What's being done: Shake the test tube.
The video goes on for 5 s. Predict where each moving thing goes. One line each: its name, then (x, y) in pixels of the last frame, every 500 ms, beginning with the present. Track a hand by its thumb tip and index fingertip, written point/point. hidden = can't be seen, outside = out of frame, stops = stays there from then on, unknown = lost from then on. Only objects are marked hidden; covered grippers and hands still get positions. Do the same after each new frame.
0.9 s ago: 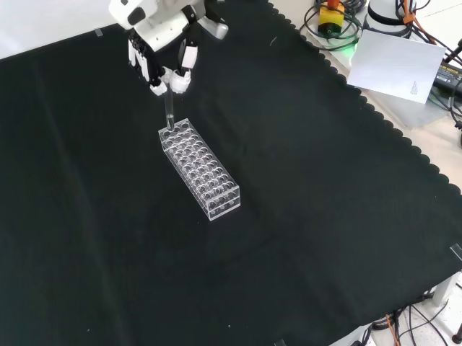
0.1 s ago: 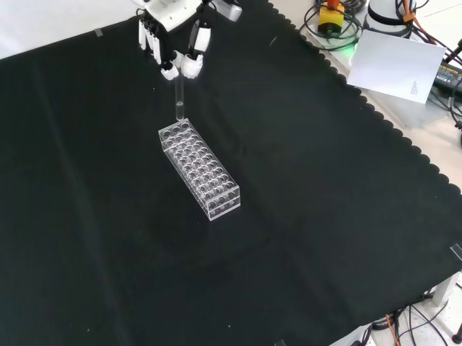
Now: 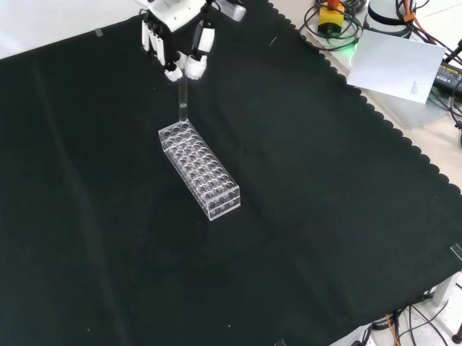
clear test tube: (183, 90) (198, 107) (188, 93) (180, 82) (173, 71) (178, 83) (191, 112) (183, 97) (167, 55) (167, 57) (170, 71)
white five-fingered robot hand: (191, 72)/(176, 76) (206, 86)/(192, 91) (197, 75)/(181, 79) (190, 65)/(174, 68) (182, 55)/(167, 58) (187, 66)/(172, 70) (201, 91)/(186, 97) (193, 78)/(178, 83) (175, 41)/(161, 43) (175, 44)/(160, 45) (178, 56)/(163, 59)

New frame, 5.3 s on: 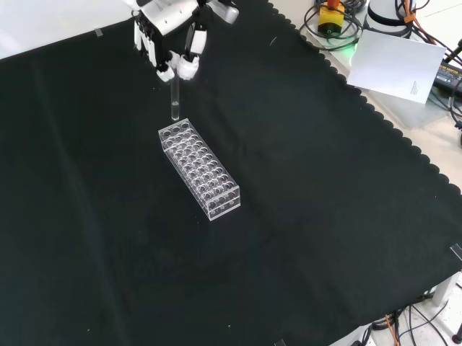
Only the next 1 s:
clear test tube: (175, 89) (177, 103) (162, 96)
white five-fingered robot hand: (183, 72)/(169, 76) (186, 85)/(170, 90) (170, 79)/(154, 83)

